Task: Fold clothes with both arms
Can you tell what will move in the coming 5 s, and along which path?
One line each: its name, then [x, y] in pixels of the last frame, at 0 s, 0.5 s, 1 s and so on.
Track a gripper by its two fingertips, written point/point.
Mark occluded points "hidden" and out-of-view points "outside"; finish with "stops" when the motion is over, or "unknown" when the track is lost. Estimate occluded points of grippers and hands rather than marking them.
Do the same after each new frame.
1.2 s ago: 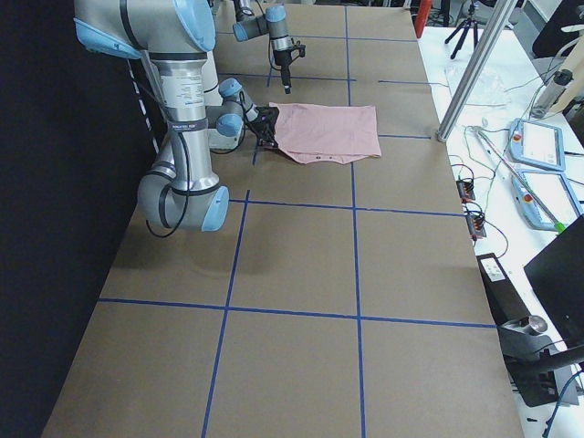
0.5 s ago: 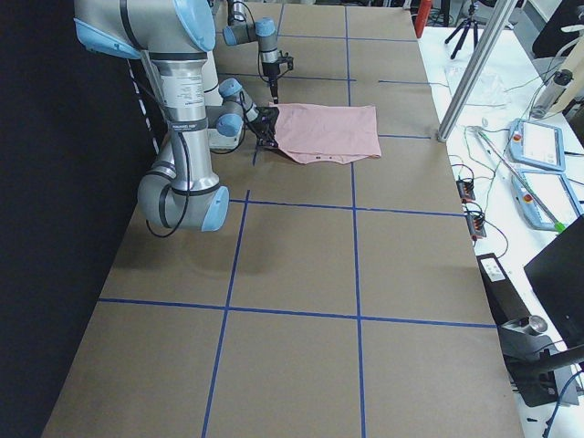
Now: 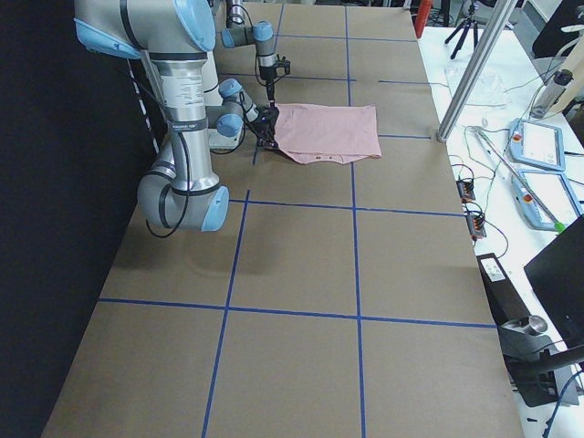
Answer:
pink cloth: [327, 132] [327, 132] [327, 132] [319, 129] [309, 126] [301, 129] [306, 130] [311, 130] [317, 130] stops
robot's left gripper: [272, 104]/[272, 109] [270, 106]/[270, 109] [270, 108]/[270, 108] [265, 98]/[265, 98] [255, 74]/[255, 75] [263, 79]/[262, 79] [288, 83]/[288, 83] [314, 87]/[314, 87] [343, 94]/[343, 95] [351, 85]/[349, 94] [351, 82]/[348, 92]
robot's right gripper: [277, 147]/[277, 148] [277, 147]/[277, 148] [277, 148]/[277, 148] [276, 144]/[276, 144] [262, 122]/[262, 123] [263, 122]/[263, 122] [288, 127]/[288, 128] [313, 135]/[313, 135] [346, 146]/[345, 150] [355, 140]/[353, 154] [354, 138]/[352, 153]

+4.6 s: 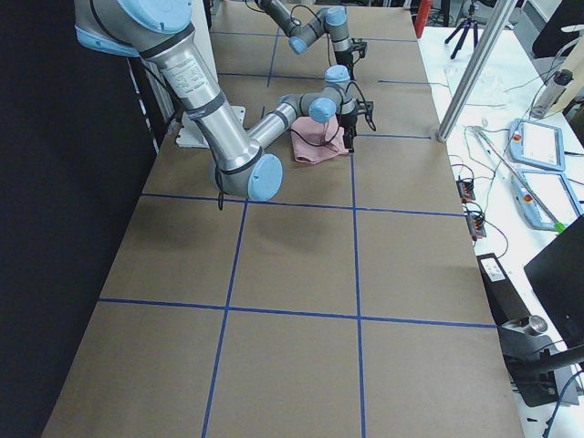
robot's left gripper: [351, 84]/[348, 93] [352, 80]/[348, 90] [354, 51]/[347, 60] [357, 10]/[348, 20] outside/[338, 3] outside outside stops
robot's right gripper: [354, 138]/[352, 152] [354, 139]/[352, 155] [349, 157]/[351, 174] [335, 217]/[343, 239] [305, 283]/[307, 314] [294, 296]/[293, 331] stops

